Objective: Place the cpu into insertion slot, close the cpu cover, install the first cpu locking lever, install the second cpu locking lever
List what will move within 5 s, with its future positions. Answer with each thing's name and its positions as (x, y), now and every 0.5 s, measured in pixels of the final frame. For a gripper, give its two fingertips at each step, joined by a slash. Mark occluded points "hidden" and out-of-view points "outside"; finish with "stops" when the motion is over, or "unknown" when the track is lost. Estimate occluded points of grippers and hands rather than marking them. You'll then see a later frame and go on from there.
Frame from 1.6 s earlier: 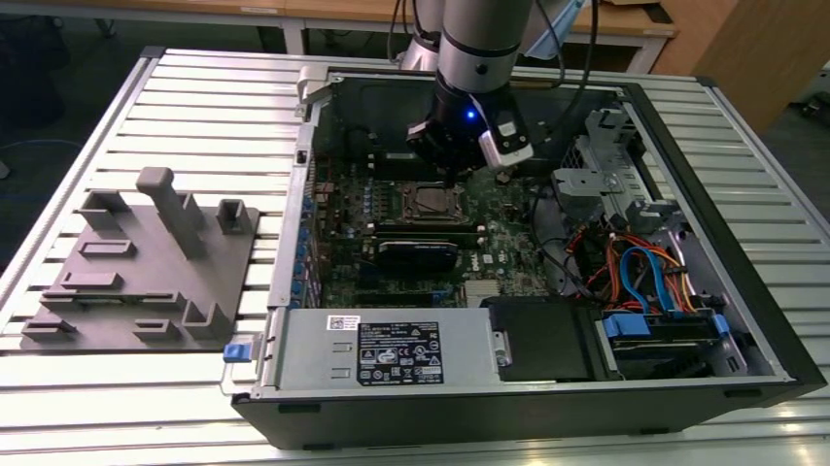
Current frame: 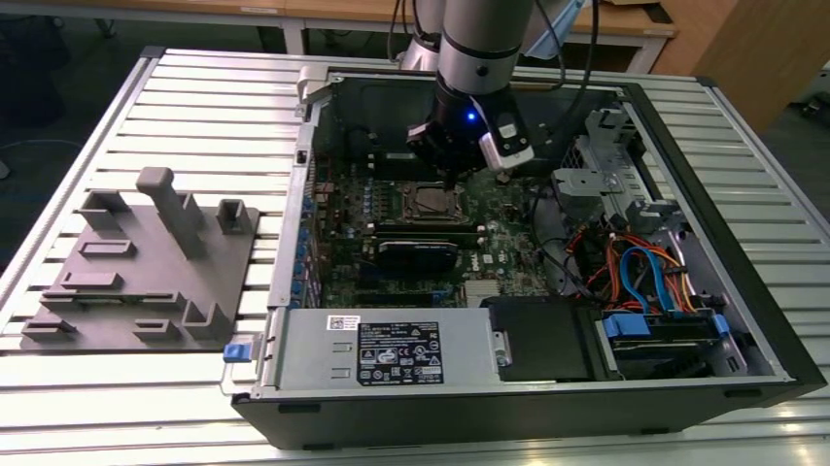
gripper: (447, 195)/(447, 195) (447, 196)/(447, 196) (447, 200)/(447, 200) (447, 203)/(446, 203) (447, 203)/(446, 203) (447, 203)/(446, 203) (445, 204)/(444, 204) (443, 209)/(442, 209) (442, 213)/(441, 213) (439, 216)/(439, 216) (436, 219)/(435, 219)

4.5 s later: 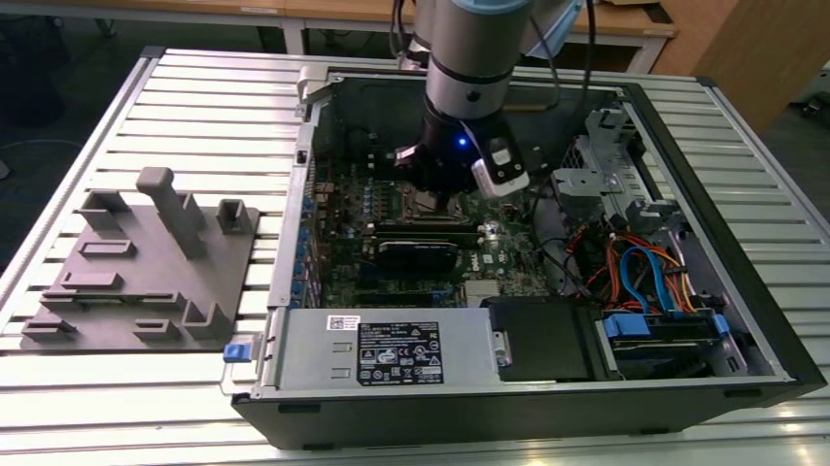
gripper: (439, 216)/(439, 216) (436, 219)/(435, 219) (432, 220)/(432, 220) (429, 221)/(428, 221) (426, 222)/(426, 222) stops

